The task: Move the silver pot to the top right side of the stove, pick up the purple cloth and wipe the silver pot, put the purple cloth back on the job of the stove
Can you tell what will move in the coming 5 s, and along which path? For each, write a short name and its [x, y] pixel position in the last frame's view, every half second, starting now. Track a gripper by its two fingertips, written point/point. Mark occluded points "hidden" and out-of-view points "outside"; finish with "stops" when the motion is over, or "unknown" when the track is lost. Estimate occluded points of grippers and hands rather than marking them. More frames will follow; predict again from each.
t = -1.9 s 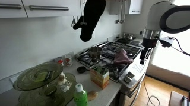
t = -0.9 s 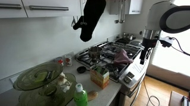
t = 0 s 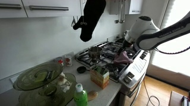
gripper: [124, 51]/[119, 55] [121, 50]/[116, 54] [122, 48]/[115, 51] [117, 50]/[110, 52] [117, 50]/[110, 52] [114, 46]/[107, 47] [109, 48]/[102, 48] [107, 51]/[100, 50] [105, 52]/[99, 52] [104, 52]/[102, 52] [105, 52]/[105, 52]

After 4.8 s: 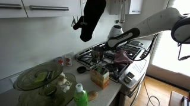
silver pot: [98, 53] [100, 51] [103, 50] [106, 49] [106, 49] [110, 46] [111, 45] stops
gripper: [105, 52]/[105, 52] [107, 51]/[107, 51] [111, 50]/[110, 50] [113, 49]/[113, 49] [113, 49]/[113, 49] [116, 48]/[116, 48] [118, 46]/[118, 46] [119, 46]/[119, 46] [122, 46]/[118, 44] [120, 44]/[115, 41] [115, 44]/[109, 41]

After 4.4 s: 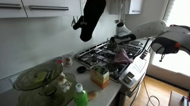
gripper: [121, 44]/[116, 41] [116, 43]/[110, 40] [112, 46]/[107, 44] [114, 46]/[108, 45] [113, 47]/[111, 47] [113, 47]/[112, 47] [115, 44]/[110, 43] [117, 41]/[111, 40] [117, 41]/[110, 42] [114, 42]/[110, 43] [113, 43]/[112, 43]

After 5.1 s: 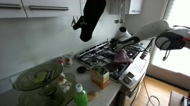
gripper: [113, 43]/[112, 43] [112, 43]/[112, 43] [114, 41]/[114, 42] [115, 41]/[115, 41] [115, 41]/[114, 41] [117, 41]/[112, 42] [117, 39]/[111, 40] [116, 43]/[110, 43] [121, 48]/[114, 48] [125, 51]/[118, 52] [125, 51]/[121, 52]

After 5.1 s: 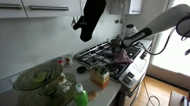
purple cloth: [123, 57] [123, 57] [123, 57] [123, 57] [123, 58] [123, 58] [125, 54] [125, 51] [124, 51] [123, 48] [121, 45]
gripper: [125, 49]/[121, 50] [124, 46]/[122, 47] [123, 49]/[117, 49] [125, 50]/[119, 52] [126, 52]/[121, 54] [124, 53]/[122, 53] [125, 48]/[124, 48] [126, 43]/[124, 44] [125, 43]/[124, 43] [124, 39]/[123, 40] [123, 35]/[121, 35]

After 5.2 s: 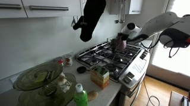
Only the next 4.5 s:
purple cloth: [120, 44] [117, 45] [115, 45] [114, 44] [117, 43] [116, 44] [113, 44] stops
gripper: [122, 35]/[121, 35] [119, 37]/[118, 37] [116, 38]/[115, 38] [115, 38]/[114, 38] [121, 36]/[120, 36] [118, 36]/[117, 36] [113, 37]/[111, 37] [116, 38]/[115, 38] [117, 38]/[116, 38] [113, 39]/[112, 39]

